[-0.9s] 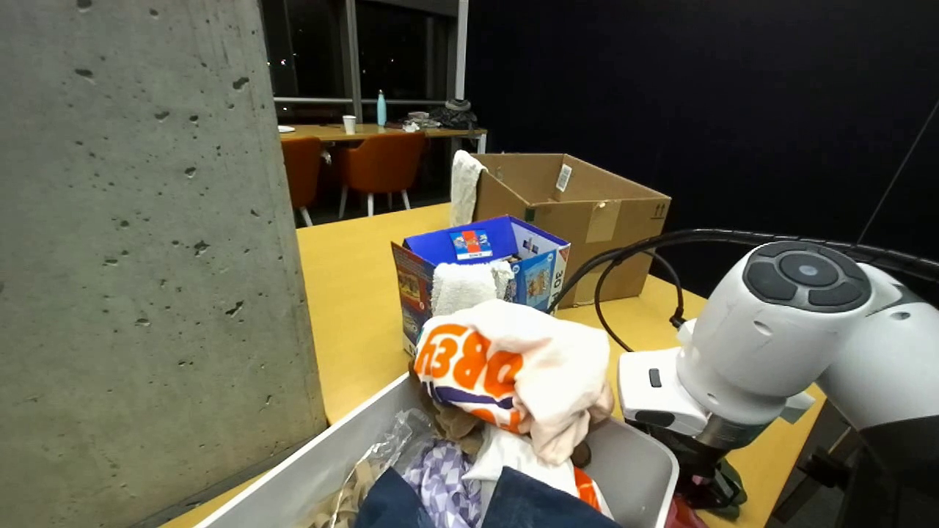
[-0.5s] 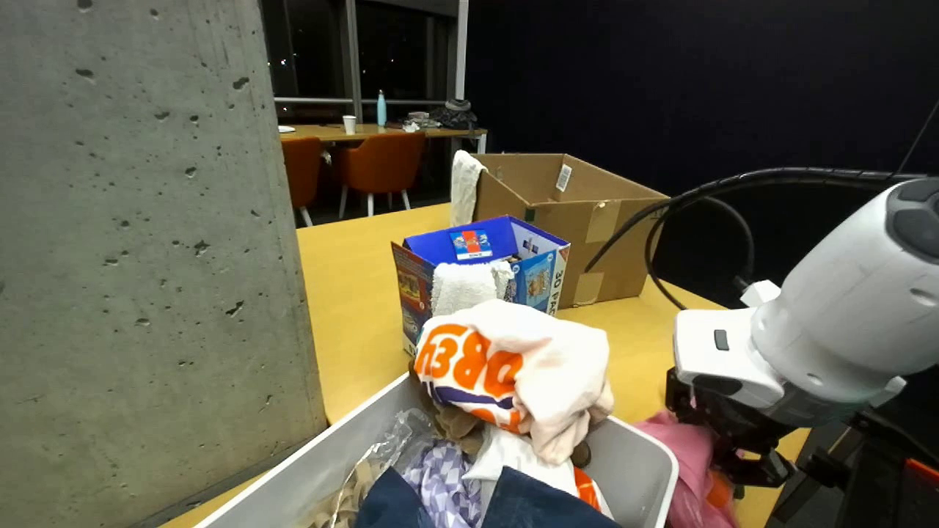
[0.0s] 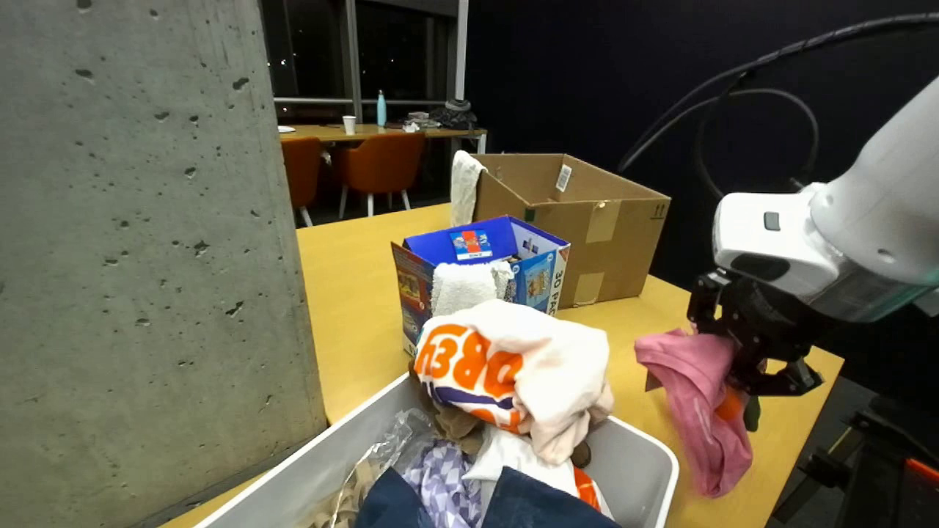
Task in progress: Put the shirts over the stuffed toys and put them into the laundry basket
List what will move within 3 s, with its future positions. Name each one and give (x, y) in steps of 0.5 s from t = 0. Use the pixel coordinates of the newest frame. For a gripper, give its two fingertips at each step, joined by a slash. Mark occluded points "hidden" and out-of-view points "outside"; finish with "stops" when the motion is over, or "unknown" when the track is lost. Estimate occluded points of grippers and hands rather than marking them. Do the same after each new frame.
pink shirt: (700, 405) (693, 307) (657, 346) (624, 451) (597, 469) stops
orange and green stuffed toy: (726, 402) (723, 304) (685, 337) (654, 440) (628, 463) (638, 490) (641, 491)
cream shirt with orange lettering: (512, 374) (512, 374) (512, 374) (501, 384) (487, 392) stops
gripper: (695, 354)/(708, 371) (696, 251)/(709, 269) (646, 283)/(663, 300) (606, 381)/(626, 398) (570, 407)/(595, 426) (547, 400)/(621, 450) (563, 385)/(664, 458)

